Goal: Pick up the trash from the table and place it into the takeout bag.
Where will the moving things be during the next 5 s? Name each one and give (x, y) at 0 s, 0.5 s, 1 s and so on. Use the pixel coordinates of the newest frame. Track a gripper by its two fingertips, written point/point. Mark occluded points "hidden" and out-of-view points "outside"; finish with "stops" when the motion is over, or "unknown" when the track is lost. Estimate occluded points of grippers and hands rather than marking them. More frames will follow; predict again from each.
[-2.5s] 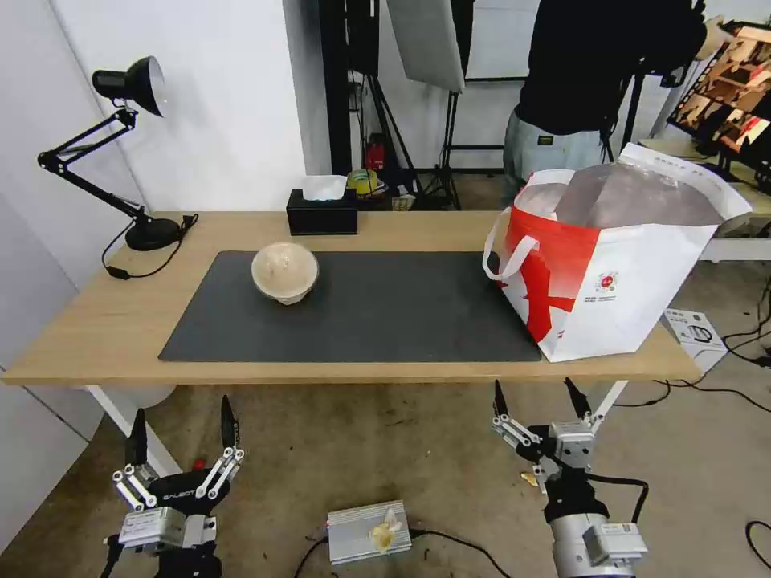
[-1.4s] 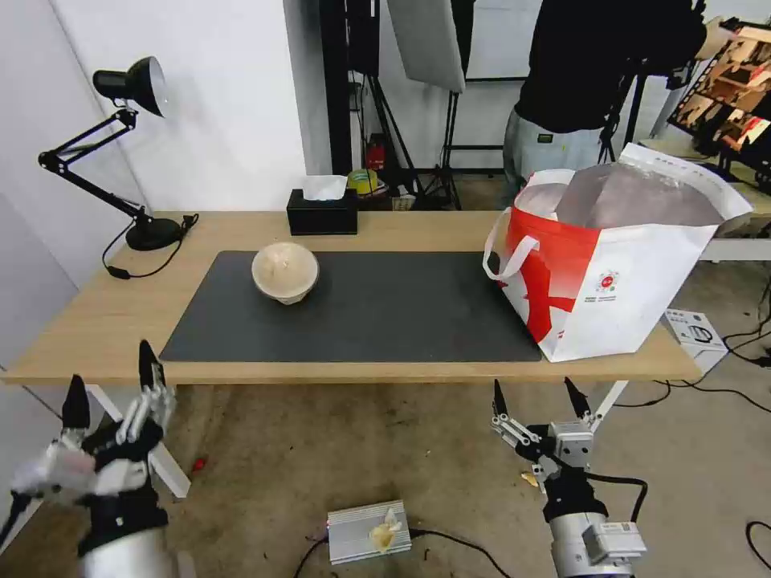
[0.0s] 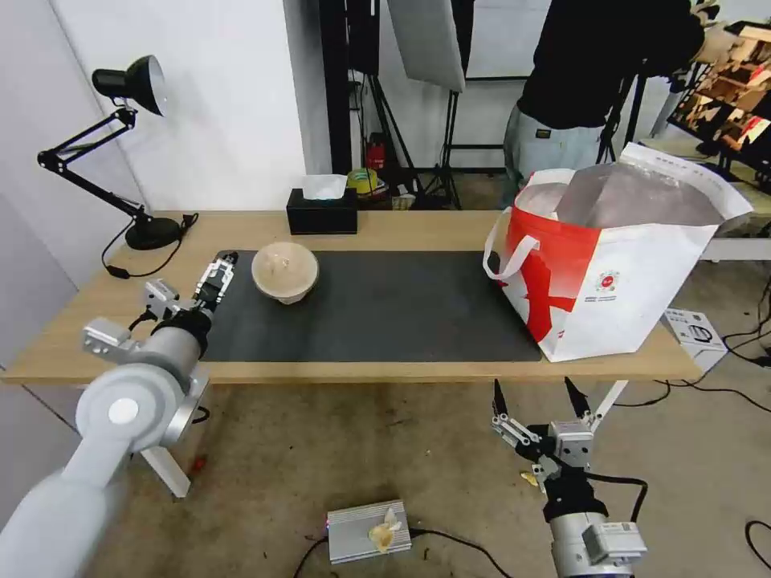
robot's left gripper: (217, 295)/(235, 251) (216, 308)/(234, 266) (225, 315)/(243, 273) (253, 318)/(274, 280) (260, 315)/(281, 277) (264, 310)/(285, 272) (262, 313)/(282, 274) (265, 312)/(284, 275) (269, 310)/(289, 272) (267, 301)/(286, 263) (271, 297)/(288, 262)

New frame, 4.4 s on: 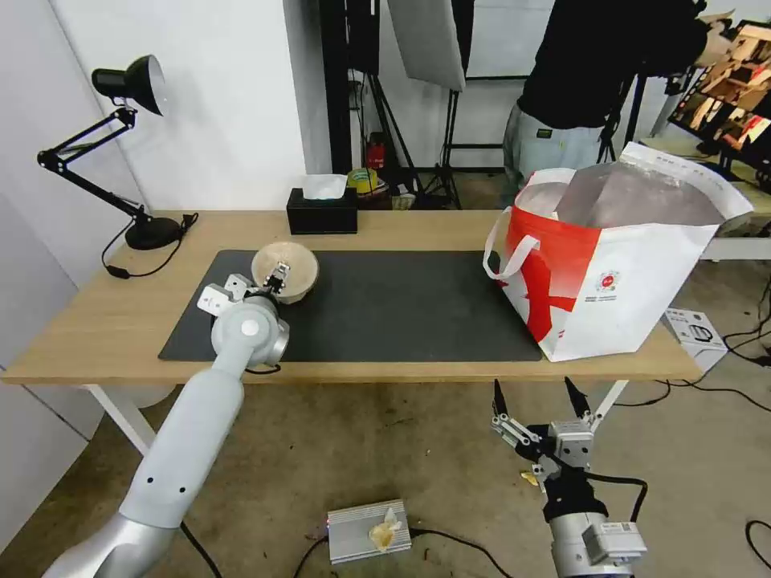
beige paper bowl: (284, 272) (287, 271) (290, 270) (292, 265) (289, 247) (303, 217) (386, 138) (492, 102) (558, 114) (564, 155) (567, 175)
robot's left gripper: (266, 302)/(285, 264) (268, 299)/(286, 261) (276, 291)/(286, 271) (274, 281)/(274, 281) (268, 278)/(268, 278) (275, 233)/(275, 233) (345, 156)/(346, 156) (455, 111)/(456, 110) (531, 118)/(532, 118) (526, 164)/(527, 164) (526, 180)/(527, 180)

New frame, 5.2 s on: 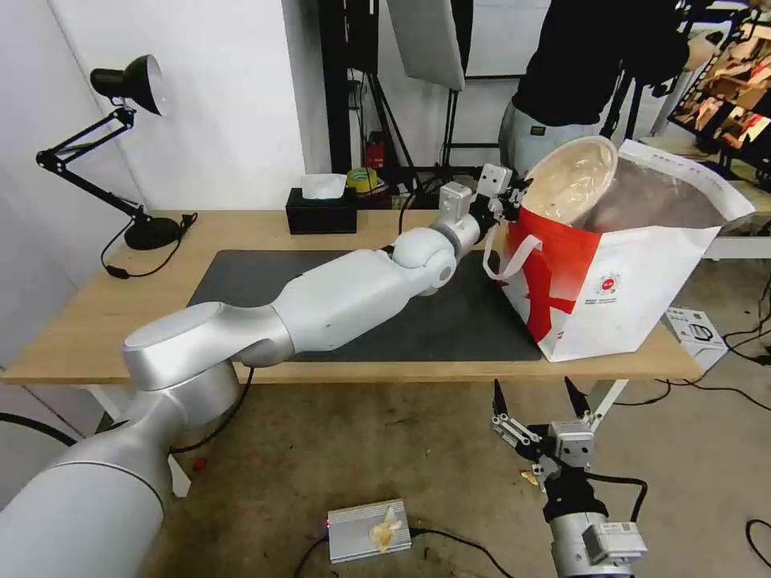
robot's left gripper: (533, 179)/(534, 179) (533, 155)/(553, 164) (511, 116)/(566, 135) (441, 94)/(503, 116) (296, 187)/(354, 203) (222, 247)/(287, 257) (186, 337)/(261, 338) (183, 387)/(262, 383) (198, 401)/(276, 397) stops

